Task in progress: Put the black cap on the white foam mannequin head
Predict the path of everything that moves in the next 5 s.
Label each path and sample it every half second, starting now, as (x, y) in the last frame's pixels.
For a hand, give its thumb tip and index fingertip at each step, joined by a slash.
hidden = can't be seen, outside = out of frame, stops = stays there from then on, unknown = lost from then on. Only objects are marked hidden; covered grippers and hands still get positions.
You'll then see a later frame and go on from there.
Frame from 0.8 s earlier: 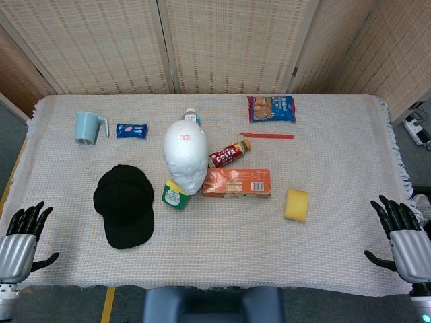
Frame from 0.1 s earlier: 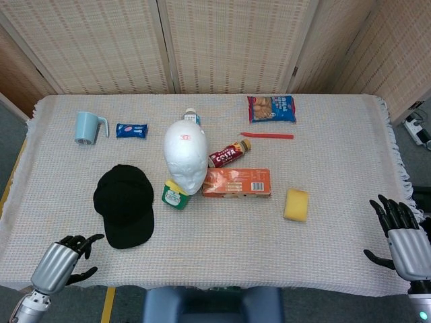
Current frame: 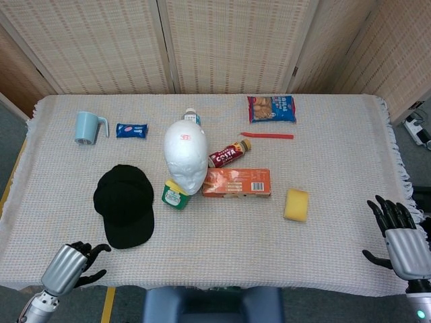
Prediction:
black baseball cap: (125, 205) (125, 205) (125, 205) (124, 205) (123, 204) (123, 201) (120, 195) (114, 184) (107, 168) (115, 142) (148, 119)
left robot hand: (106, 271)/(110, 250) (129, 266)/(132, 252) (142, 258)/(146, 247) (140, 248)/(144, 237) (135, 243)/(139, 233) (129, 237)/(133, 228) (119, 229)/(121, 220) (104, 217)/(104, 208) (94, 197)/(91, 189) (105, 171)/(102, 163) (137, 153)/(135, 145)
right robot hand: (363, 252)/(368, 201) (367, 249)/(373, 199) (369, 247)/(376, 197) (369, 247)/(376, 197) (369, 248)/(376, 197) (368, 249)/(374, 199) (366, 251)/(371, 201) (364, 253)/(367, 202) (364, 254)/(366, 204) (365, 254)/(367, 203) (368, 251)/(372, 200)

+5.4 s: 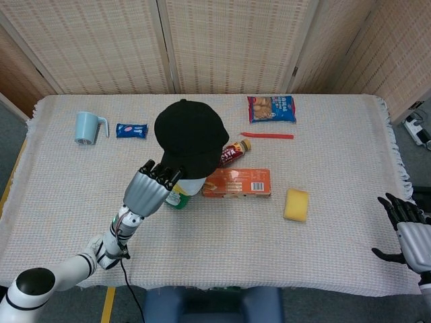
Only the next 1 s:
black baseball cap: (191, 139) (188, 156) (186, 160)
left robot hand: (179, 176)/(182, 169) (180, 193)/(183, 185) (158, 202)/(162, 181)

